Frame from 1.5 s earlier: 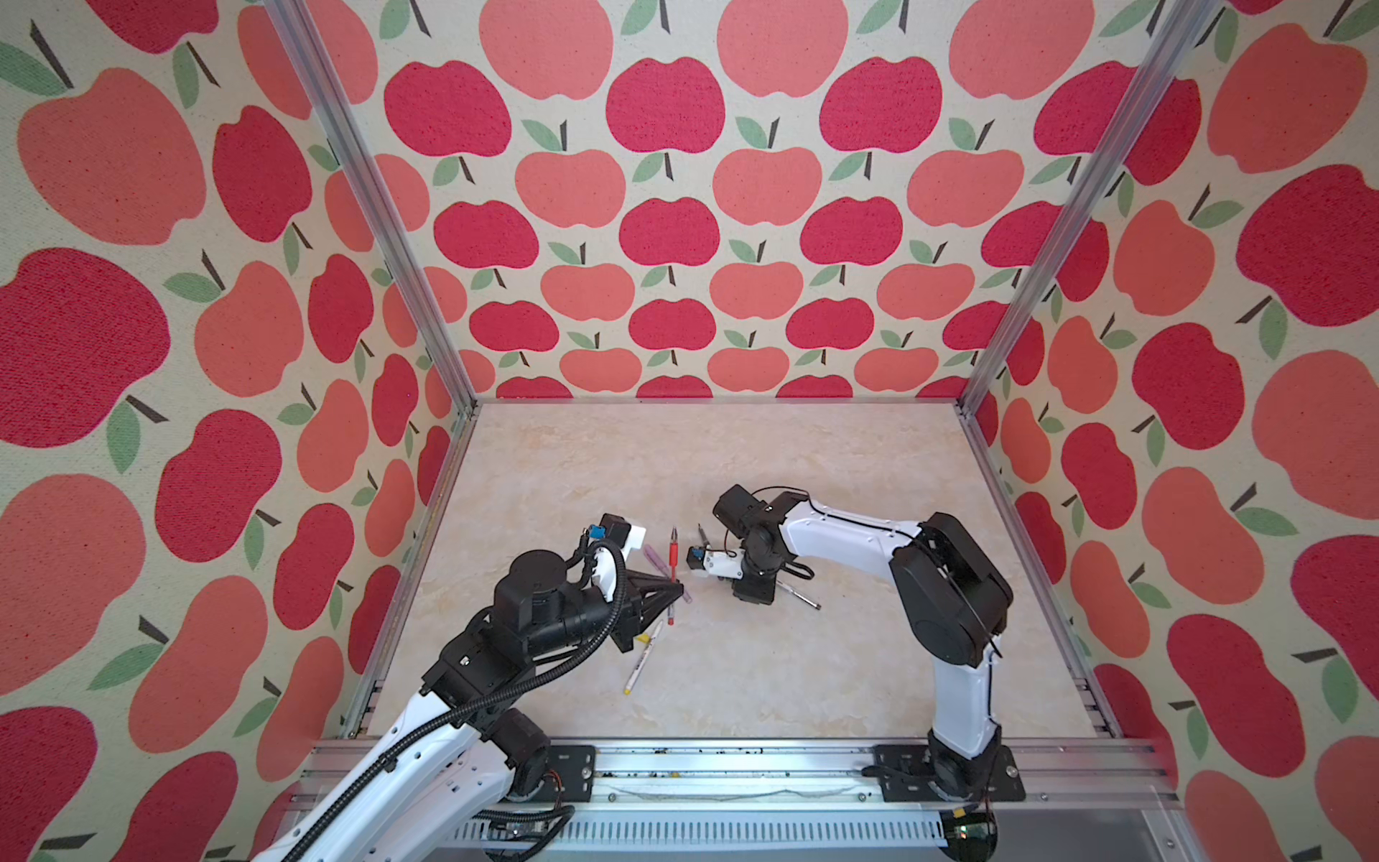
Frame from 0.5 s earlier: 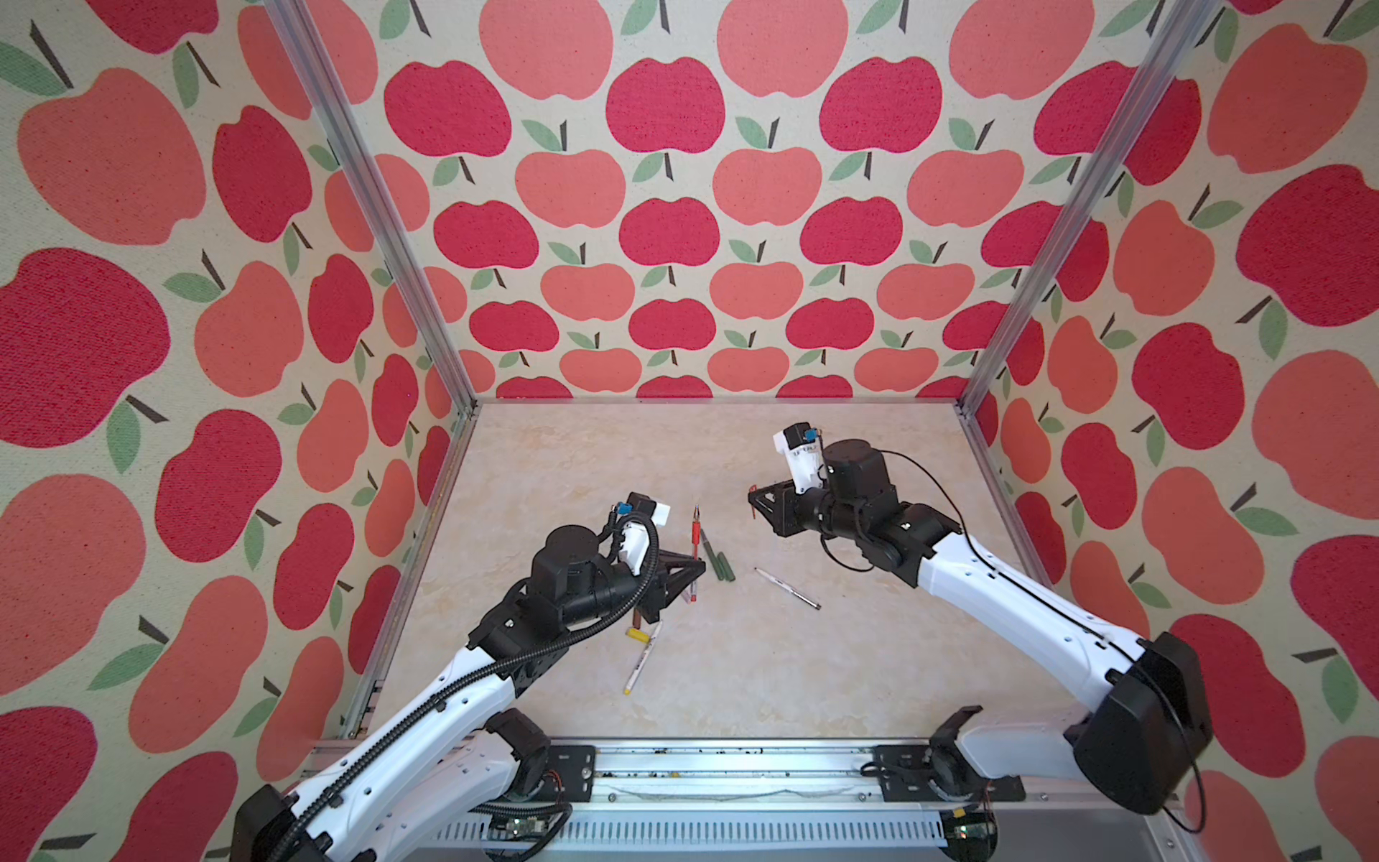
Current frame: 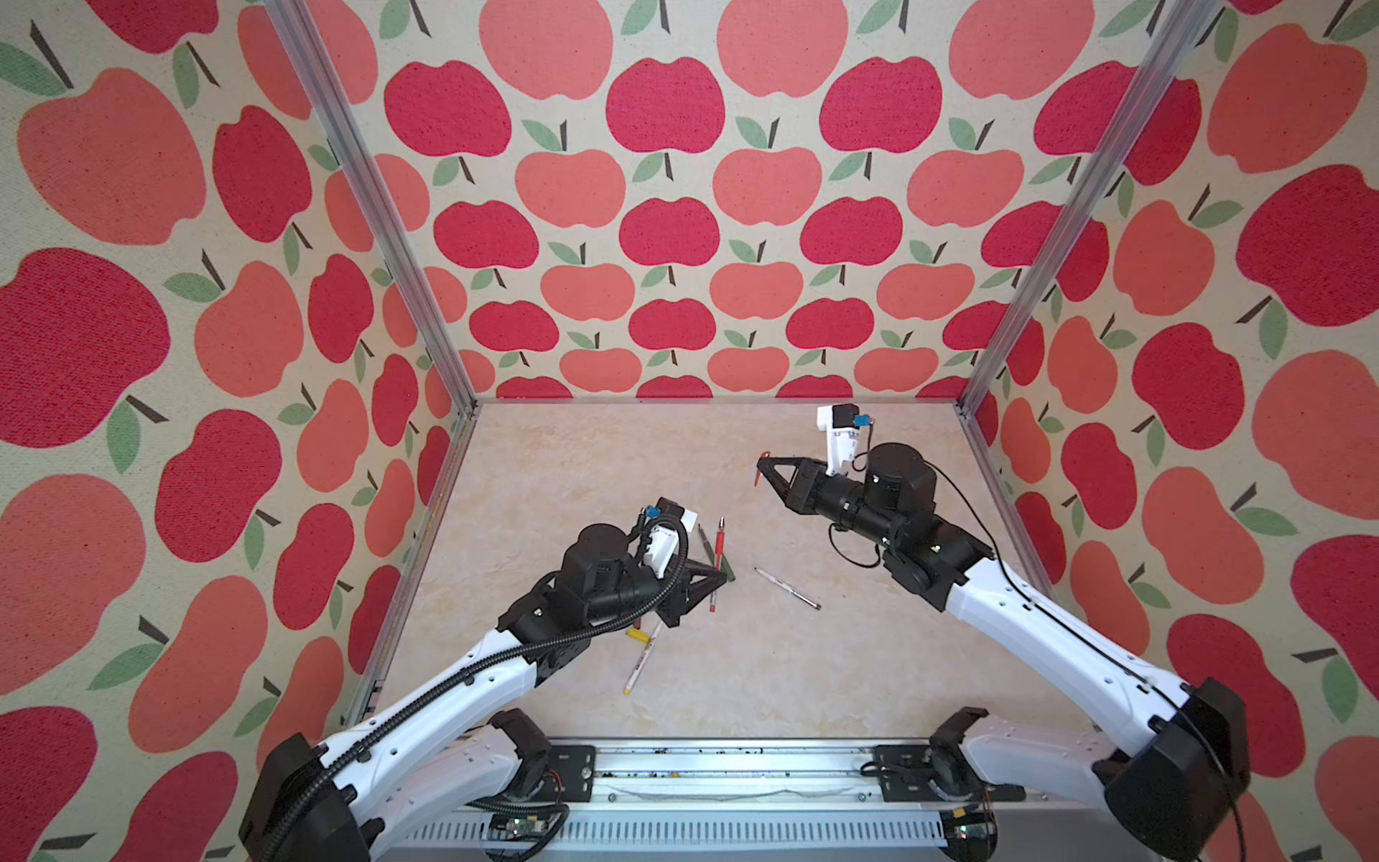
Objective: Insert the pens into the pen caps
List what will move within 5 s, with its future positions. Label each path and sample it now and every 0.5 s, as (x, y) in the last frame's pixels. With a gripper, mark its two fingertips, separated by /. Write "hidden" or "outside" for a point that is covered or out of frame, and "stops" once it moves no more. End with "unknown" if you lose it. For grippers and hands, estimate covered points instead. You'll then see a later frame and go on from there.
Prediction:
red pen cap: (761, 468) (746, 478) (732, 489) (727, 493) (728, 493) (728, 494) (728, 497) stops
right gripper: (761, 459)/(758, 465) (745, 470)/(743, 476) (730, 481)/(728, 487) (725, 485)/(722, 491) (726, 485)/(723, 491) (726, 486)/(724, 492) (726, 489)/(724, 495) (725, 494)/(723, 500) (724, 499)/(722, 506) (732, 499)/(726, 508) (766, 484)/(748, 506)

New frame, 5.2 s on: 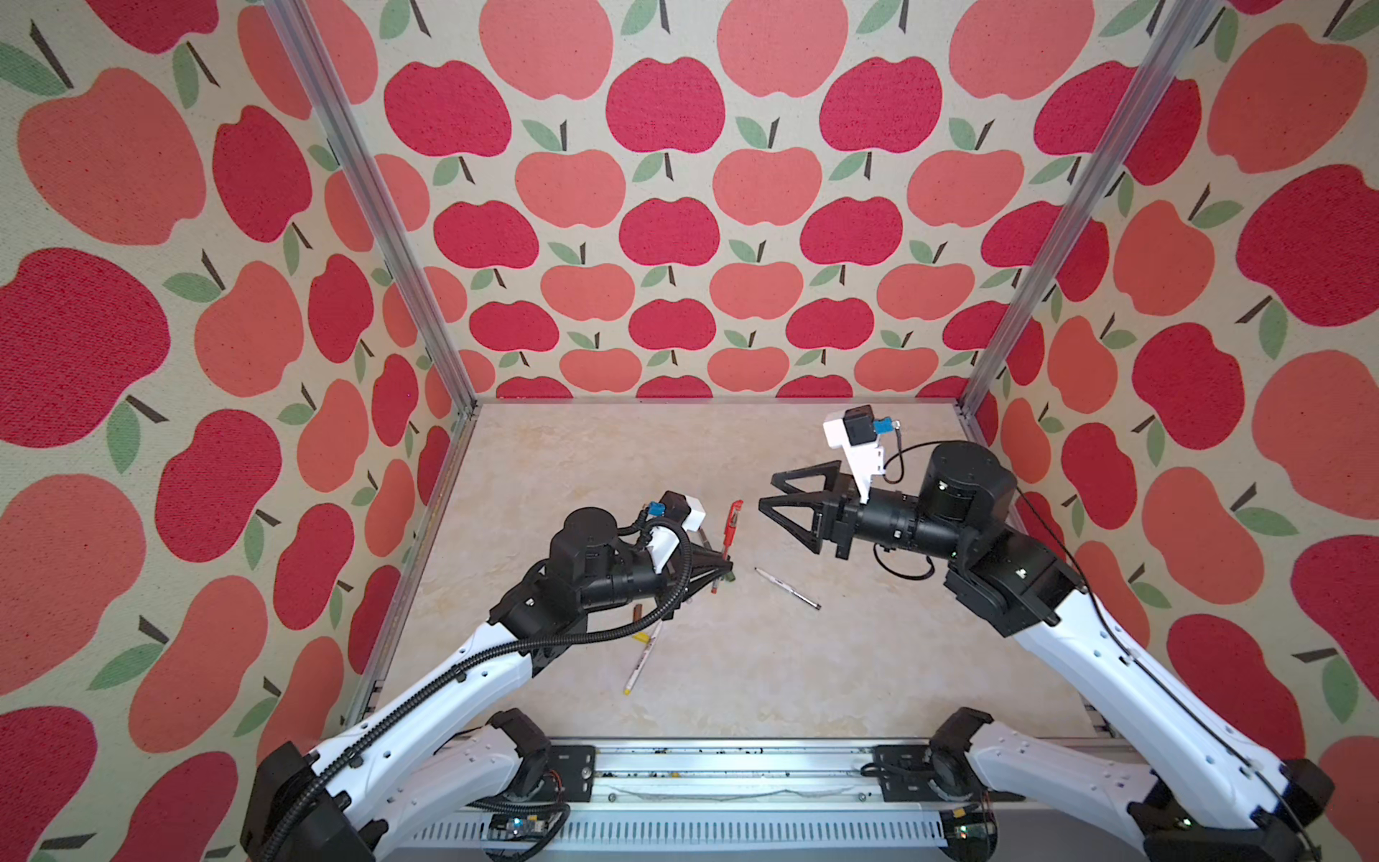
red pen: (726, 550) (729, 559) (729, 562) (728, 562) (720, 558) (715, 556) (709, 551) (707, 548) (707, 547) (707, 547) (707, 525)
red pen cap: (733, 517) (740, 526) (742, 533) (739, 534) (730, 530) (724, 528) (719, 525) (717, 522) (718, 522) (719, 522) (713, 494)
left gripper: (733, 560)/(730, 567) (736, 571)/(734, 578) (736, 575)/(733, 582) (735, 575)/(733, 582) (726, 571)/(724, 578) (722, 569)/(720, 575) (717, 561)/(715, 568) (715, 557)/(713, 563) (715, 555)/(713, 562) (715, 554)/(713, 561) (715, 530)/(715, 536)
right gripper: (773, 478)/(758, 504) (750, 500)/(745, 523) (740, 515)/(739, 529) (735, 519)/(735, 528) (726, 511)/(726, 519) (720, 511)/(720, 519) (717, 506)/(717, 515) (714, 504)/(714, 513) (715, 504)/(715, 513) (717, 504)/(717, 513) (728, 542)/(728, 559)

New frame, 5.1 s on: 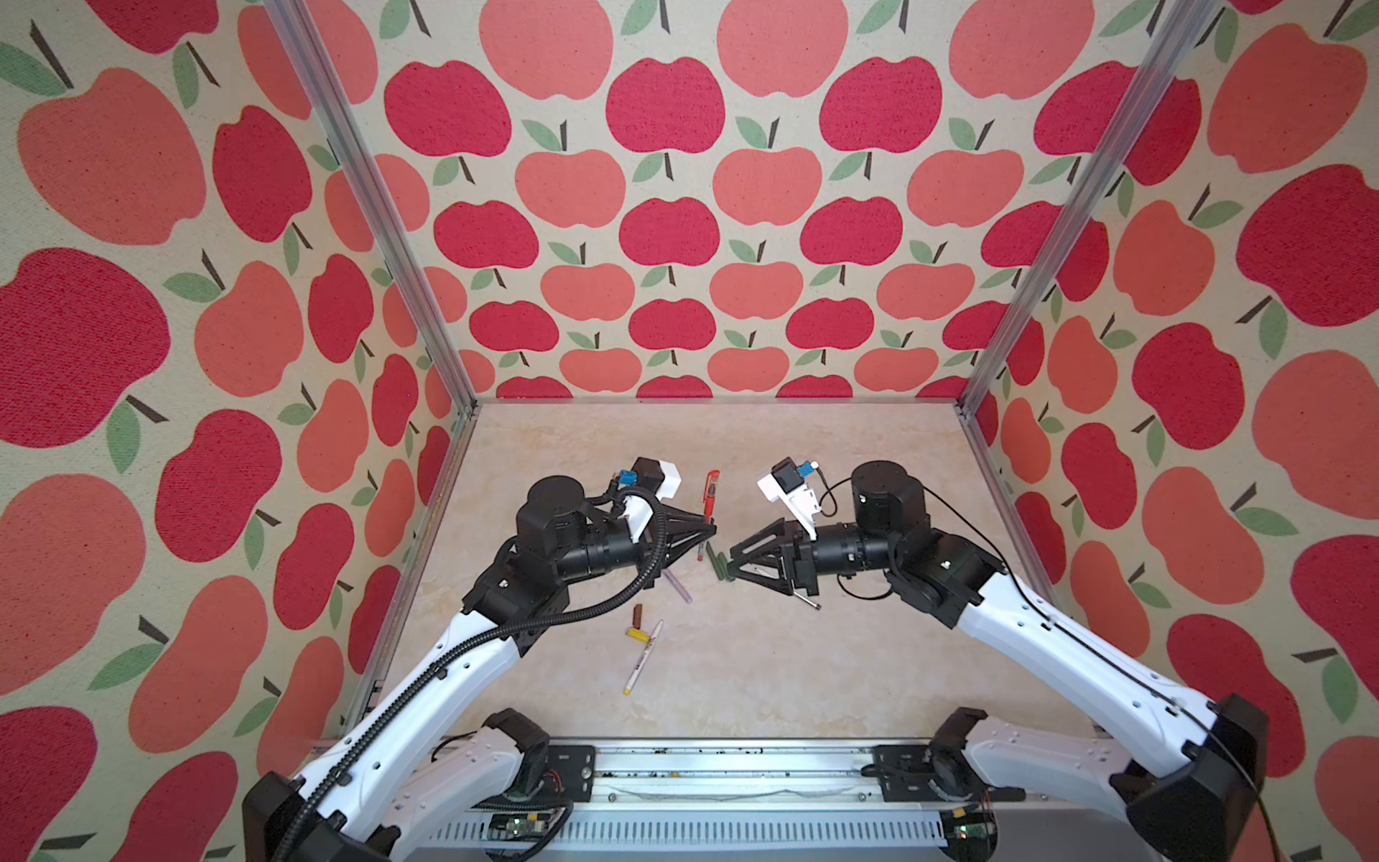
red pen: (707, 519) (662, 506) (612, 500) hidden hidden (586, 580) (586, 580) (586, 580) hidden hidden hidden
red pen cap: (711, 487) (662, 470) (618, 470) hidden hidden hidden hidden hidden hidden hidden hidden
left gripper: (715, 524)/(715, 530) (672, 511)/(670, 517) (618, 519)/(614, 524) (602, 550)/(598, 554) (596, 575)/(591, 578) (593, 579)/(587, 578) (598, 583)/(577, 574) (627, 529)/(589, 520) (639, 529)/(596, 517) (652, 552)/(615, 539) (667, 576)/(637, 563)
right gripper: (730, 552)/(730, 571) (754, 526)/(745, 545) (769, 524)/(754, 541) (776, 525)/(760, 544) (778, 525)/(761, 543) (780, 522)/(762, 541) (780, 520)/(763, 539) (794, 523)/(773, 540) (792, 531)/(776, 546) (768, 527)/(752, 540) (740, 520)/(723, 531)

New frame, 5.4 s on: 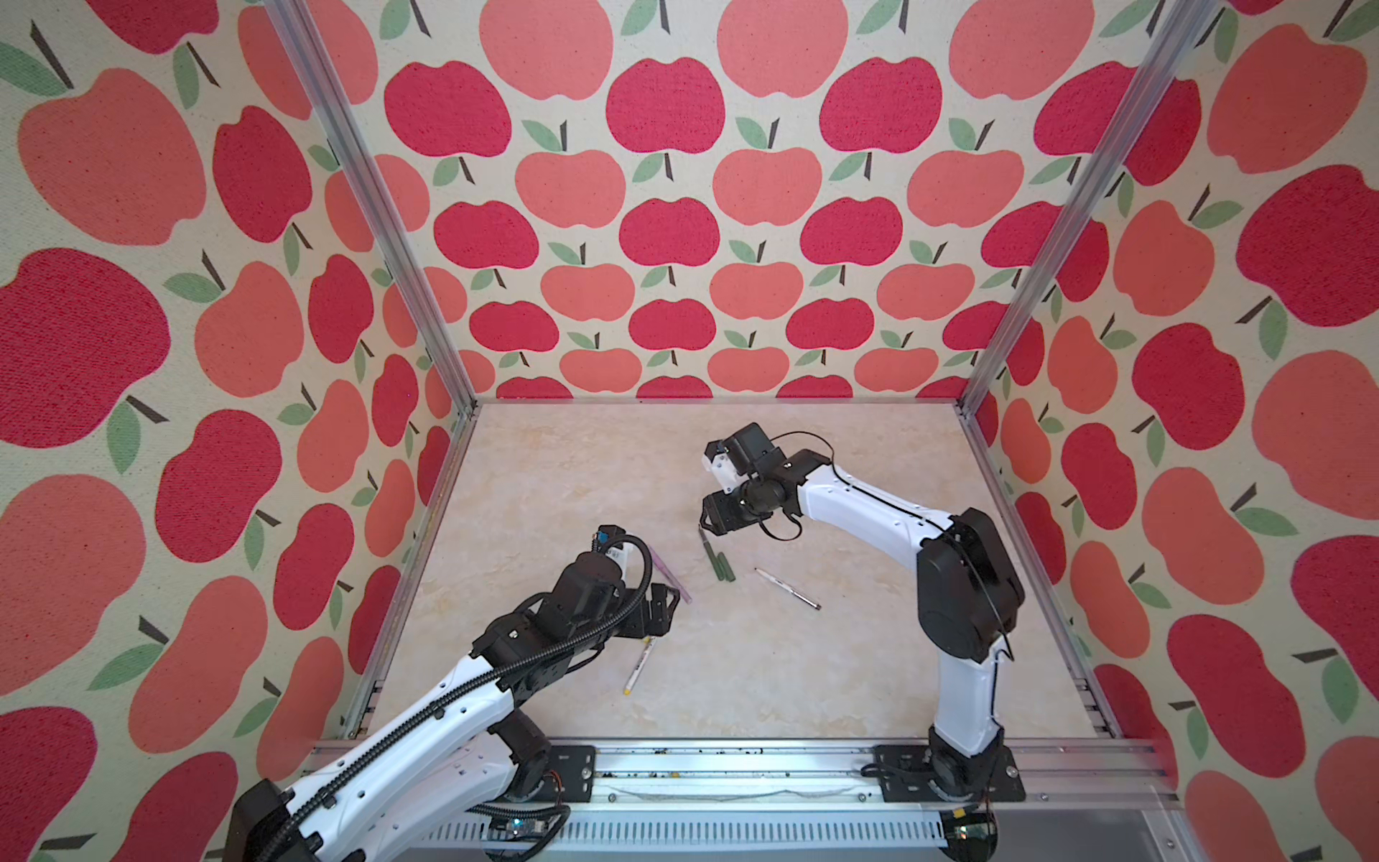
green pen: (711, 552) (711, 552) (711, 552) (708, 547) (702, 498) (700, 503) (697, 514) (694, 510) (691, 508) (685, 517) (674, 533)
left gripper: (679, 595)/(655, 582) (672, 583)/(647, 576) (668, 572)/(642, 572) (666, 568)/(642, 568) (685, 562)/(650, 549) (705, 552)/(679, 528) (711, 531)/(694, 513) (709, 522)/(700, 513) (705, 521)/(702, 516) (698, 530)/(696, 524) (687, 547)/(685, 542)
right gripper: (717, 515)/(700, 524) (716, 533)/(698, 540) (712, 545)/(699, 550) (707, 539)/(700, 542) (696, 480)/(694, 484) (694, 482)/(692, 488) (692, 489)/(690, 495) (692, 484)/(689, 492) (692, 483)/(689, 495) (699, 497)/(693, 512) (719, 522)/(708, 532)

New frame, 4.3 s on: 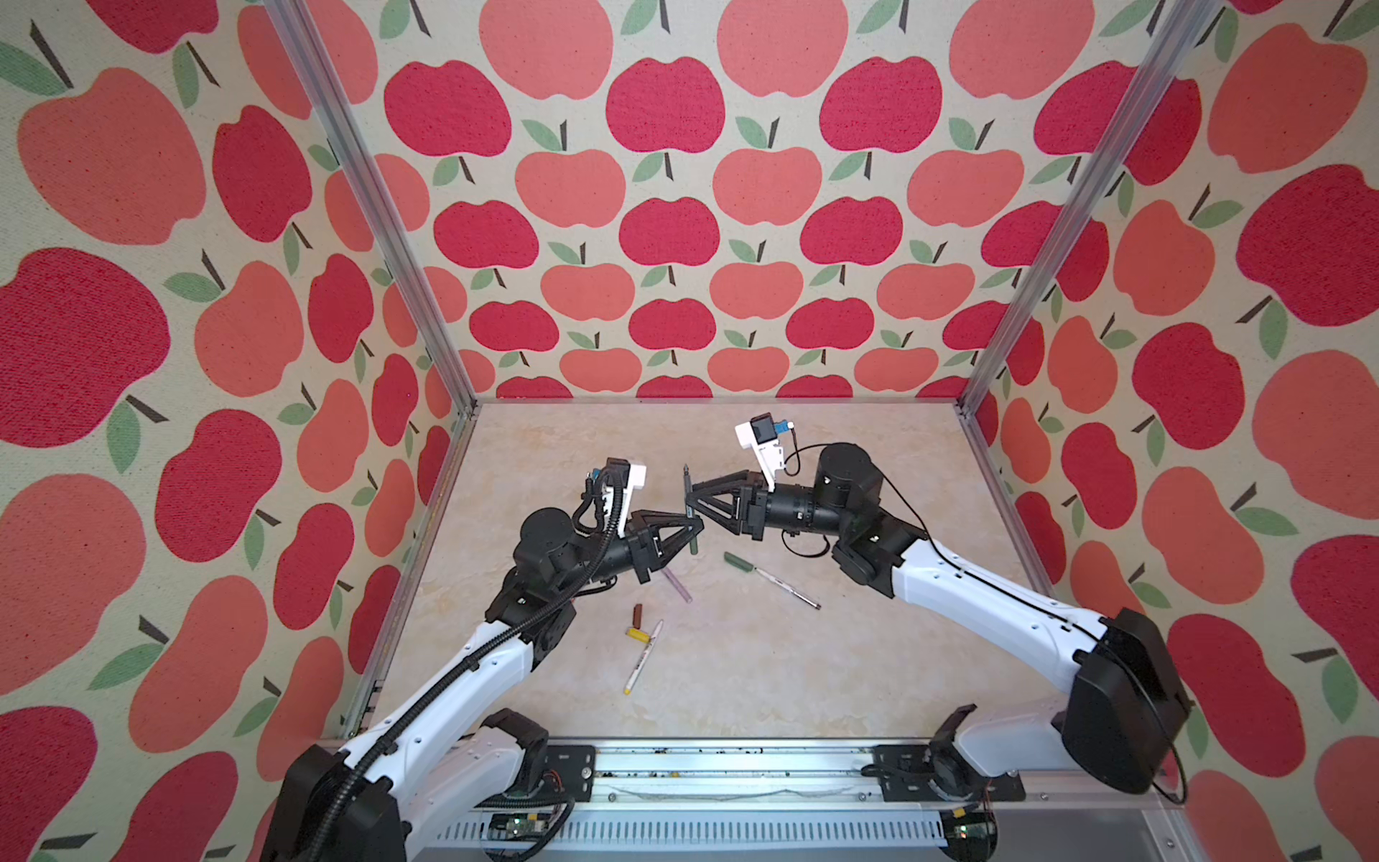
green pen: (689, 511) (679, 527) (668, 543) (660, 556) (662, 553) (664, 552) (670, 553) (691, 559) (709, 552) (714, 541) (716, 539)
green pen cap: (739, 562) (739, 562) (739, 562) (738, 563) (735, 567) (730, 568) (731, 548) (748, 497) (751, 472) (742, 468) (734, 468)
left gripper: (702, 524)/(700, 517) (692, 541)/(689, 535) (681, 558)/(679, 553) (673, 571)/(671, 566) (675, 568)/(673, 564) (677, 567)/(674, 562) (682, 568)/(680, 563) (700, 574)/(698, 570) (719, 567)/(717, 562) (726, 556)/(724, 552) (729, 554)/(727, 550)
right gripper: (692, 487)/(687, 504) (711, 512)/(702, 524) (730, 536)/(717, 544) (744, 557)/(728, 561) (738, 562)/(725, 565) (732, 563)/(723, 565) (730, 539)/(726, 543) (743, 485)/(743, 491) (749, 461)/(748, 467) (740, 457)/(738, 463) (732, 457)/(730, 464)

